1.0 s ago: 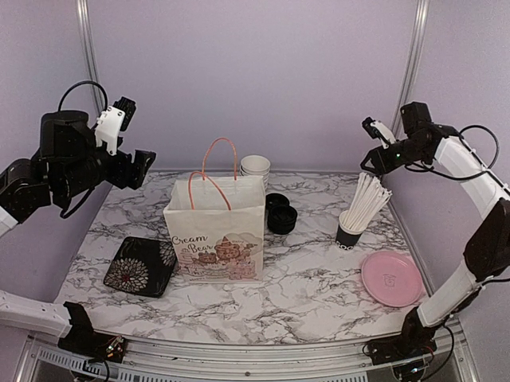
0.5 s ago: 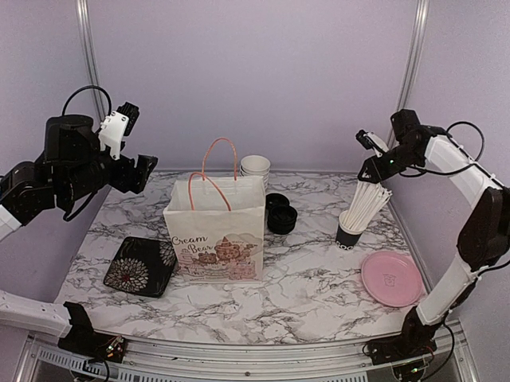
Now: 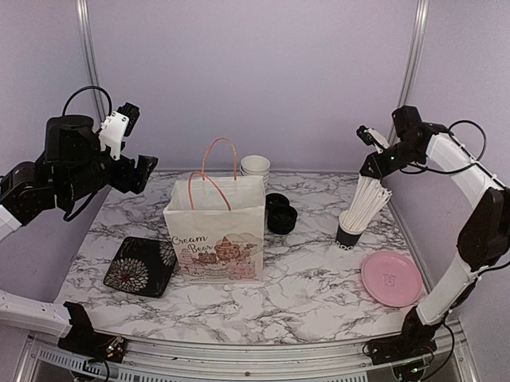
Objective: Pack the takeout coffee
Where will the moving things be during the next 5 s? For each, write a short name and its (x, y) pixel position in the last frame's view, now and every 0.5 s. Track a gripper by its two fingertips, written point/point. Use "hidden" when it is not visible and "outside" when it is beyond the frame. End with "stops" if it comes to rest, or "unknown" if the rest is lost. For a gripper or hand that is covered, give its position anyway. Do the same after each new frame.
white paper-wrapped straw: (353, 208) (353, 208) (353, 208) (353, 208) (352, 208) (351, 208) (351, 208) (350, 208) (349, 208) (347, 193) (332, 142)
robot's left gripper: (124, 146)/(156, 161) (125, 146)/(157, 162) (128, 145)/(160, 162) (128, 147)/(160, 164) (129, 149)/(161, 166) (130, 150)/(161, 167) (130, 150)/(161, 168) (130, 151)/(162, 168) (130, 151)/(162, 168) (135, 153)/(166, 171) (136, 146)/(168, 163)
robot's right gripper: (361, 173)/(364, 171) (365, 165)/(366, 164) (369, 155)/(374, 152) (362, 177)/(368, 174) (359, 183)/(364, 181) (360, 177)/(361, 176) (357, 175)/(362, 173) (354, 173)/(360, 171) (353, 176)/(355, 175) (359, 154)/(359, 154) (379, 93)/(379, 93)

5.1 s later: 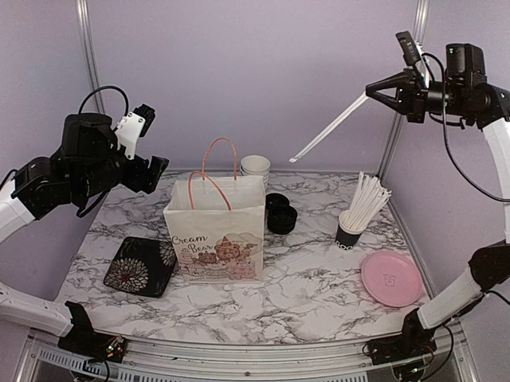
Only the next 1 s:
white paper-wrapped straw: (328, 128) (266, 166) (232, 208)
robot's left gripper: (135, 146)/(167, 163) (132, 145)/(164, 161) (125, 148)/(159, 167)
robot's right gripper: (365, 91)/(365, 91) (276, 111)/(276, 111) (217, 164)/(217, 156)

